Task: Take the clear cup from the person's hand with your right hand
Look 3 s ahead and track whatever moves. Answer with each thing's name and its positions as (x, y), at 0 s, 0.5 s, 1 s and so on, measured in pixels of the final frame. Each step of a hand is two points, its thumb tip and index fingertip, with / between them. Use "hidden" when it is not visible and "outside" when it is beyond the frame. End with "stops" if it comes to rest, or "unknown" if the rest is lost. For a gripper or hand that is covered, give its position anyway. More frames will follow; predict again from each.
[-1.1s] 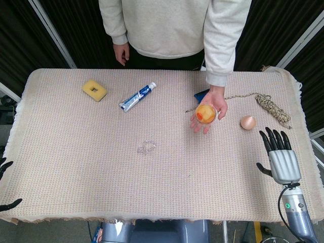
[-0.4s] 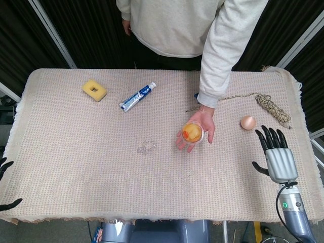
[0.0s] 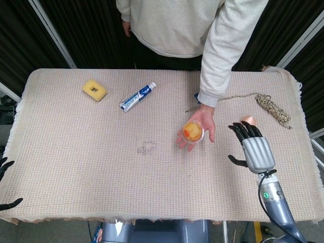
clear cup of fruit jelly: (193, 131) (189, 132) (186, 131) (182, 129) (196, 128) (239, 142) (232, 161)
right robot hand: (228, 156)/(228, 126) (191, 149)/(187, 119) (183, 142)/(180, 117) (182, 139)/(180, 118) (196, 138)/(195, 117) (237, 152)/(240, 132) (232, 170)/(232, 150)
human hand on the right: (213, 142)/(189, 151) (209, 142)/(186, 150) (205, 141)/(182, 150) (204, 142)/(180, 152) (205, 141)/(182, 150) (206, 140)/(182, 147) (206, 140)/(183, 146)

